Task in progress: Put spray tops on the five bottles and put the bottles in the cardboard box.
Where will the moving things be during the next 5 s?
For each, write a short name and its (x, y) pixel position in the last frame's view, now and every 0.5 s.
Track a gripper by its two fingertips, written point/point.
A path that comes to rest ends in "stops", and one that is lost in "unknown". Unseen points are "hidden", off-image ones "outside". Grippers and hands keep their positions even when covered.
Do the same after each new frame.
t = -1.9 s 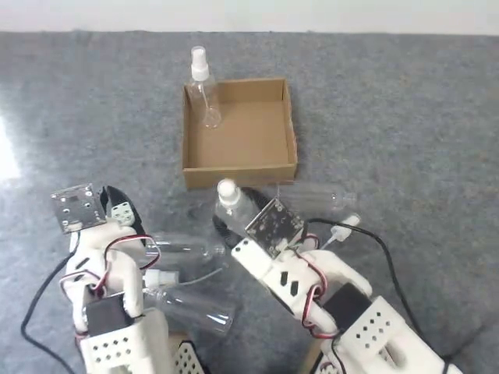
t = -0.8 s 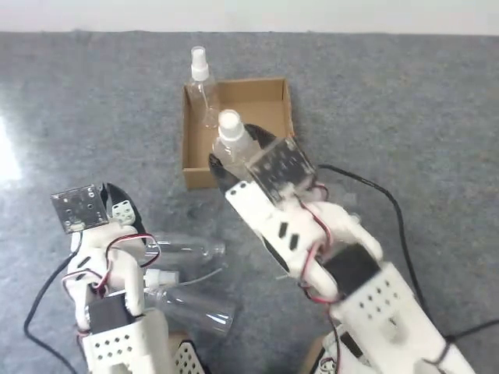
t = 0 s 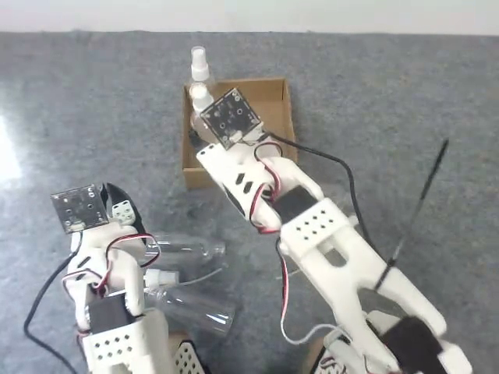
left gripper: (101, 187)/(106, 183) (101, 184)/(108, 181) (109, 182)/(115, 179) stops
right gripper: (191, 131)/(219, 109) (192, 123)/(219, 106) (187, 124)/(214, 108) (185, 126)/(211, 109) (187, 121)/(214, 106) (188, 118)/(215, 104) (190, 116)/(218, 102) (190, 115)/(219, 102) (191, 116)/(221, 102) (189, 120)/(225, 103) (188, 125)/(229, 104)

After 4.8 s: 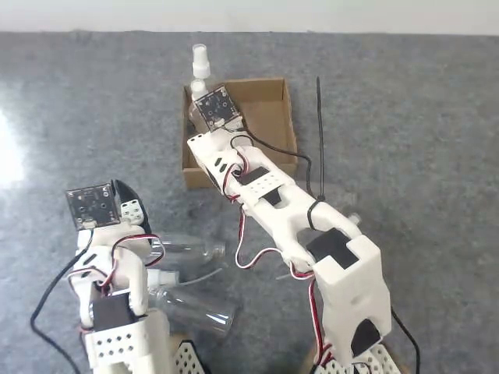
right gripper: (188, 125)/(228, 104) (188, 125)/(230, 105) (185, 135)/(227, 111) (187, 141)/(232, 115) (200, 139)/(246, 116) (218, 144)/(262, 124) (246, 160)/(289, 141) (280, 171)/(323, 157) (301, 177)/(344, 170) (308, 176)/(349, 182) (317, 171)/(351, 196)

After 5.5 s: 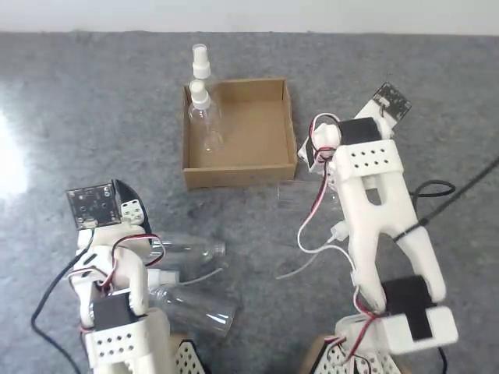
clear plastic bottle: (315, 197) (315, 197) (319, 197) (328, 196) (336, 194) (332, 196) (333, 199) (336, 203) (328, 201) (326, 209) (325, 210)
white spray top with tube: (327, 243) (327, 243) (327, 243) (327, 243) (327, 243) (327, 243) (327, 243) (327, 243) (328, 244) (335, 251) (335, 251)
right gripper: (317, 173)/(349, 201) (313, 179)/(343, 208) (313, 183)/(341, 210) (318, 182)/(344, 207) (324, 179)/(349, 202) (325, 174)/(354, 190) (323, 175)/(354, 184) (321, 178)/(352, 179) (313, 187)/(344, 189) (311, 193)/(342, 193) (311, 194)/(341, 194)

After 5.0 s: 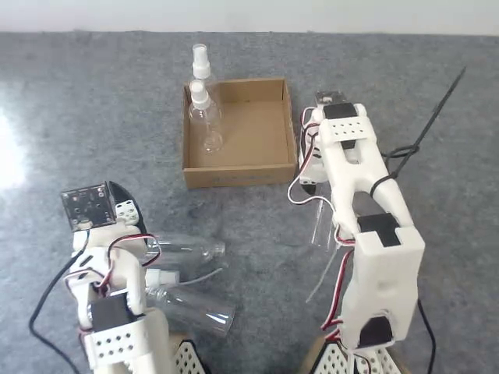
clear plastic bottle: (325, 210) (325, 209) (326, 209) (332, 210) (337, 212) (336, 213) (335, 213) (339, 210) (343, 206) stops
left gripper: (104, 184)/(110, 181) (104, 184)/(110, 181) (104, 185)/(110, 182) (103, 187)/(109, 183) (102, 189)/(108, 185) (105, 196)/(111, 196) (107, 204)/(114, 206) (115, 229)/(122, 233) (124, 256)/(133, 267) (129, 267)/(141, 286) (134, 274)/(146, 296)
right gripper: (311, 194)/(341, 194) (310, 190)/(341, 191) (312, 187)/(343, 188) (318, 184)/(350, 186) (324, 181)/(357, 184) (324, 183)/(356, 186) (323, 185)/(356, 188) (327, 182)/(360, 185) (331, 178)/(364, 181) stops

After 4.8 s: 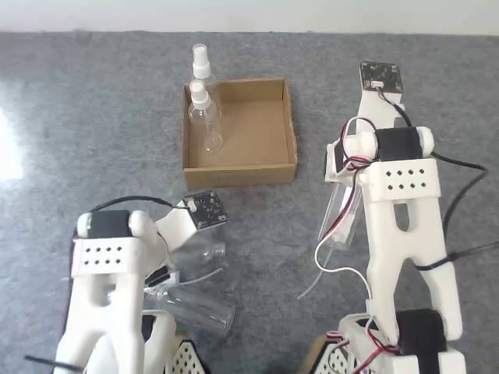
clear plastic bottle: (192, 309) (192, 309) (194, 309) (208, 303) stops
white spray top with tube: (173, 278) (173, 278) (173, 279) (165, 305) (154, 302) stops
white spray top with tube: (119, 293) (116, 289) (115, 287) (117, 277) (114, 279) (106, 279) hidden hidden hidden hidden (131, 207)
left gripper: (133, 271)/(145, 293) (135, 278)/(147, 300) (136, 280)/(148, 303) (140, 277)/(149, 297) (139, 274)/(144, 287) (136, 261)/(141, 273) (131, 243)/(139, 254) (127, 224)/(136, 235) (128, 208)/(139, 216) (131, 193)/(143, 198) (127, 170)/(142, 172)

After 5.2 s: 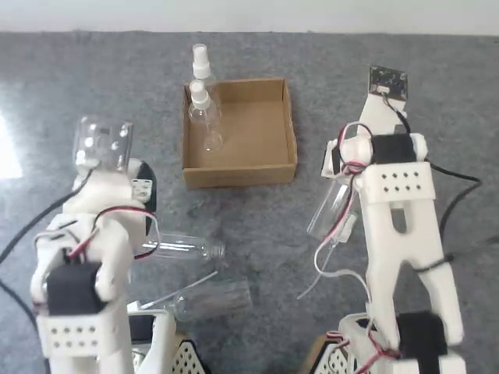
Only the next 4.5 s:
clear plastic bottle: (335, 202) (331, 200) (327, 198) (327, 192) (320, 188) (300, 197) (277, 208) (259, 217) (249, 225) (241, 231)
white spray top with tube: (131, 207) (130, 188) (130, 170) (127, 157) (123, 153) (121, 158) (121, 163) (127, 166) (141, 167) (153, 168)
left gripper: (126, 161)/(142, 161) (117, 148)/(134, 145) (109, 135)/(127, 128) (93, 122)/(115, 111) (81, 123)/(105, 110) (75, 137)/(99, 122) (74, 148)/(98, 133) (80, 153)/(104, 139) (96, 150)/(120, 139) (109, 147)/(133, 139)
right gripper: (328, 176)/(360, 185) (321, 177)/(354, 182) (314, 177)/(349, 178) (312, 168)/(347, 168) (300, 166)/(337, 160) (278, 182)/(313, 170) (254, 199)/(287, 182) (236, 212)/(267, 190) (227, 222)/(253, 195) (219, 230)/(242, 198)

